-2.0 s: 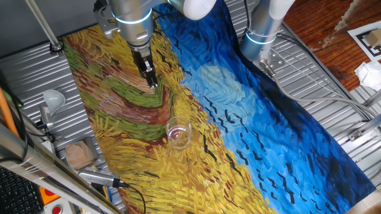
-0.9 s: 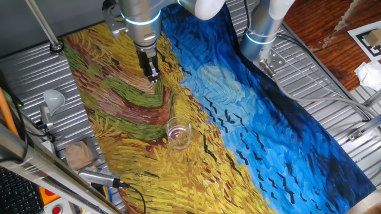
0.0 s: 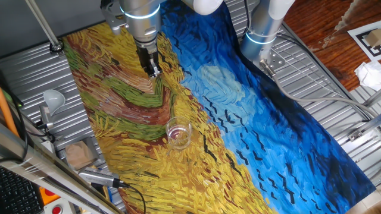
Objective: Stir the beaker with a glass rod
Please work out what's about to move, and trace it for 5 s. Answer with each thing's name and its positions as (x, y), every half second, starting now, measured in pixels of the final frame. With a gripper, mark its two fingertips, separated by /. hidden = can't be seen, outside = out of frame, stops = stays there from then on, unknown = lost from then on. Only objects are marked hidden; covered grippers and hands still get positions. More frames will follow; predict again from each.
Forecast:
gripper: (151, 77)/(151, 77) (153, 76)/(153, 76) (159, 80)/(159, 80) (163, 87)/(163, 87) stops

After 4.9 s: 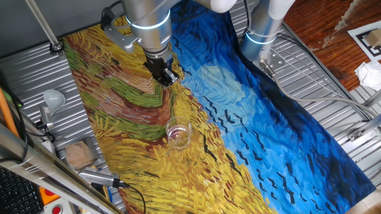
gripper: (164, 86)/(164, 86) (165, 86)/(165, 86) (165, 87)/(165, 87) (165, 86)/(165, 86) (165, 86)/(165, 86) (165, 87)/(165, 87) (165, 86)/(165, 86) (165, 87)/(165, 87) (163, 87)/(163, 87) (163, 92)/(163, 92) (164, 96)/(164, 96)

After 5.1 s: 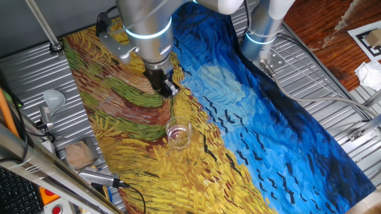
gripper: (164, 98)/(164, 98) (160, 106)/(160, 106) (161, 113)/(161, 113) (165, 121)/(165, 121) (167, 123)/(167, 123) (167, 123)/(166, 123) (169, 124)/(165, 120) (169, 124)/(165, 120) (169, 124)/(165, 120) (167, 122)/(167, 122) (167, 122)/(167, 122)

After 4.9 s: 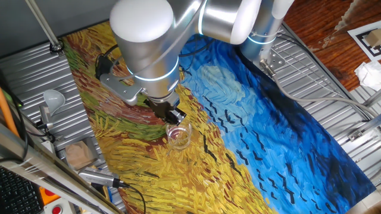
gripper: (167, 121)/(167, 121) (167, 122)/(167, 122) (166, 129)/(166, 129) (168, 132)/(168, 132) (170, 139)/(164, 136) (170, 145)/(165, 142) (170, 150)/(165, 146) (170, 154)/(165, 150) stops

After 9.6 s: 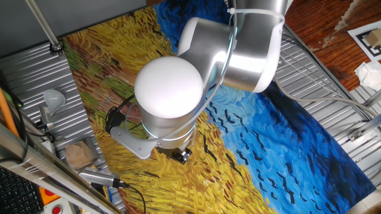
brown cardboard sheet: hidden hidden hidden hidden hidden (364, 12) (353, 19) (348, 20) stops
gripper: (169, 154)/(167, 153) (170, 153)/(168, 152) (170, 153)/(168, 152) (169, 151)/(168, 150) (169, 150)/(167, 149) (169, 150)/(167, 148) (169, 149)/(168, 148) (169, 147)/(167, 146) (169, 146)/(167, 145) (169, 144)/(167, 143) (168, 141)/(166, 140)

